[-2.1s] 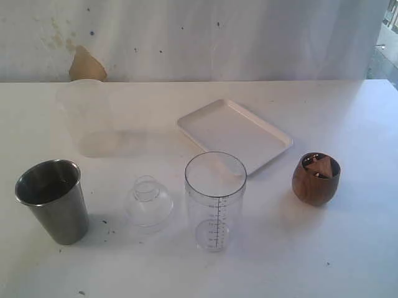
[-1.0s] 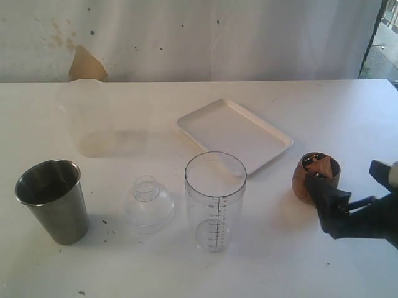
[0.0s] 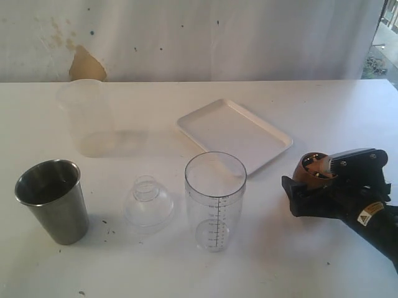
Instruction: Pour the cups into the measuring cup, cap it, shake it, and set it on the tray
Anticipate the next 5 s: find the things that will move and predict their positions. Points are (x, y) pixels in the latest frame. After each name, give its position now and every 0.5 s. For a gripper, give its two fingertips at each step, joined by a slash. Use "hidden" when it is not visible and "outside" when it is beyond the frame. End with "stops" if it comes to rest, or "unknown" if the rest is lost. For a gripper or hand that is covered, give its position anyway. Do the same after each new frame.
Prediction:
wooden cup: (315, 179) (315, 179) (307, 180) (298, 134) (267, 95) (245, 96) (230, 103) (227, 104) (224, 109) (222, 113) (221, 115)
brown blocks and gold coins: (318, 168) (317, 168) (309, 170) (303, 124) (270, 82) (245, 88) (227, 102) (224, 107) (219, 115) (217, 120) (217, 123)
robot's right gripper: (284, 181)/(334, 169) (281, 180)/(330, 169) (284, 180)/(319, 171) (270, 145)/(305, 133) (234, 103)/(262, 75) (215, 127)/(232, 85) (213, 135)/(219, 84) (221, 128)/(219, 75) (218, 133)/(208, 83) (221, 131)/(205, 85) (221, 131)/(202, 87)

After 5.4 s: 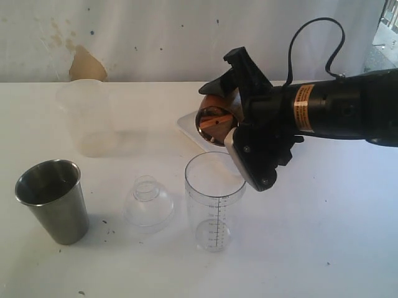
wooden cup: (221, 117) (221, 117) (223, 124) (222, 123) (221, 122) (219, 120) (218, 117) (250, 90) (331, 115) (317, 133) (321, 132)
brown blocks and gold coins: (216, 126) (218, 128) (218, 163) (216, 203) (216, 197) (216, 201) (214, 218) (214, 224) stops
robot's right gripper: (222, 133)/(201, 91) (223, 126)/(201, 83) (228, 134)/(201, 98) (228, 134)/(201, 98) (224, 128)/(193, 97) (227, 128)/(191, 103) (225, 130)/(190, 101) (262, 80)/(295, 49) (306, 121)/(339, 111) (295, 138)/(324, 126) (298, 134)/(330, 124)

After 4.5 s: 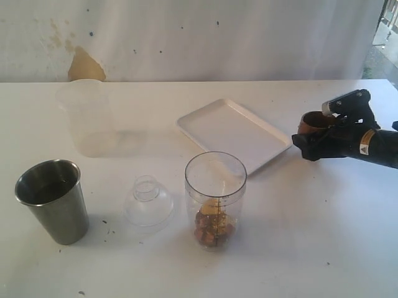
robot's right gripper: (295, 138)/(324, 126) (298, 134)/(330, 124) (300, 126)/(332, 117) (322, 51)/(347, 47) outside outside outside outside outside outside outside

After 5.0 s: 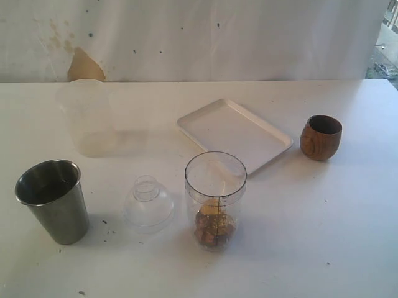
robot's left gripper: outside outside outside outside outside outside/(44, 210) (12, 200)/(62, 222) (34, 202)/(77, 222) (48, 193)/(87, 217) (53, 182)/(91, 208) (55, 182)/(91, 207)

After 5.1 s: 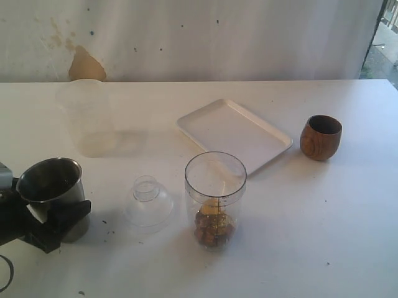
steel cup: (55, 199) (62, 195) (93, 171) (137, 132) (170, 110) (182, 111) (192, 112) (199, 115) (201, 115) (202, 117) (204, 120)
robot's left gripper: (58, 184)/(88, 205) (69, 187)/(93, 209) (83, 147)/(105, 164) (142, 112)/(164, 133) (179, 98)/(202, 127) (182, 99)/(203, 131) (197, 98)/(217, 129) (202, 101)/(218, 140) (204, 99)/(216, 141) (205, 98)/(214, 142) (208, 96)/(212, 142)

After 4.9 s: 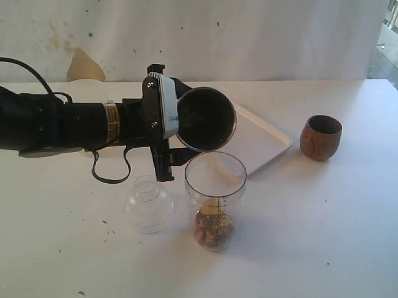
steel cup: (203, 120) (204, 122) (205, 124) (205, 124) (205, 123) (205, 124) (205, 120) (201, 101) (138, 97) (65, 118) (26, 128)
robot's left gripper: (207, 97)/(212, 143) (210, 94)/(211, 141) (211, 94)/(210, 140) (212, 90)/(210, 136) (214, 89)/(208, 134) (215, 89)/(208, 132) (214, 86)/(208, 130) (202, 86)/(218, 126) (135, 93)/(165, 101) (59, 117)/(92, 122) (17, 125)/(55, 127)

